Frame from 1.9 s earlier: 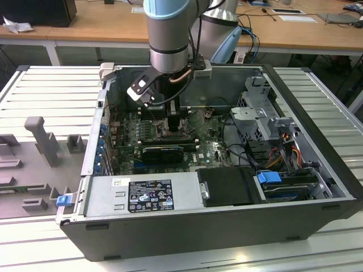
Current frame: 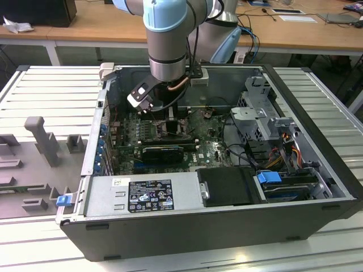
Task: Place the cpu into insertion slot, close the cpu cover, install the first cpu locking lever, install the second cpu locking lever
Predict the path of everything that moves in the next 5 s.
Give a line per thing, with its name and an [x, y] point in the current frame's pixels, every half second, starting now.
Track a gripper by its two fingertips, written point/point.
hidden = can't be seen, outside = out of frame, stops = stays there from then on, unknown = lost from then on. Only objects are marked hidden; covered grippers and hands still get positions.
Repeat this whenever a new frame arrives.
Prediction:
gripper: [172, 136]/[171, 125] [172, 137]/[171, 125] [172, 137]/[171, 124] [172, 137]/[171, 123] [172, 136]/[171, 122] [172, 135]/[171, 121] [172, 132]/[171, 119] [172, 127]/[172, 122] [172, 124]/[172, 124] [172, 123]/[172, 123] [174, 122]/[174, 122]

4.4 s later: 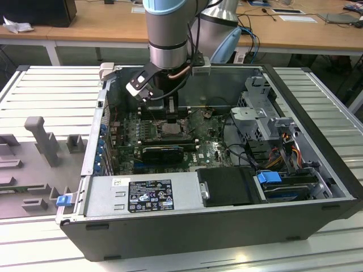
gripper: [172, 123]/[172, 123] [173, 122]/[173, 122] [176, 121]/[176, 120] [177, 118]/[177, 118] [181, 118]/[181, 118] [183, 117]/[183, 117] [190, 115]/[190, 115] [195, 114]/[195, 114] [203, 114]/[203, 114] [208, 114]/[208, 114] [210, 118]/[209, 117]

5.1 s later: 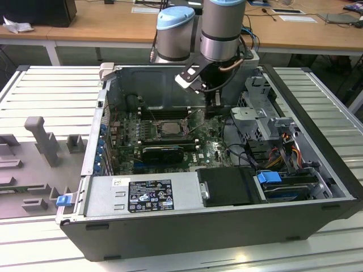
metal CPU cover frame: [195, 121] [194, 121] [193, 120] [190, 119] [177, 125] [172, 128] stops
gripper: [209, 118]/[209, 117] [208, 118]/[208, 118] [205, 118]/[205, 118] [201, 118]/[201, 117] [190, 118]/[190, 118] [184, 123]/[184, 123] [180, 123]/[180, 123] [174, 123]/[174, 123] [172, 123]/[172, 123] [172, 120]/[172, 120] [173, 115]/[172, 115]

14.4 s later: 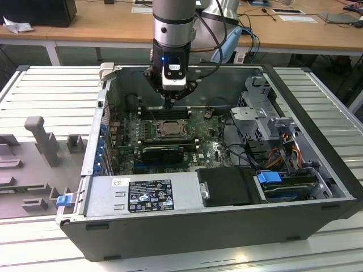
gripper: [169, 108]/[169, 108] [169, 108]/[169, 108] [169, 108]/[169, 108] [169, 108]/[168, 108] [168, 108]/[168, 108] [168, 109]/[168, 108] [167, 109]/[167, 109] [163, 109]/[163, 109] [149, 110]/[149, 110] [141, 111]/[141, 111] [141, 109]/[140, 109]

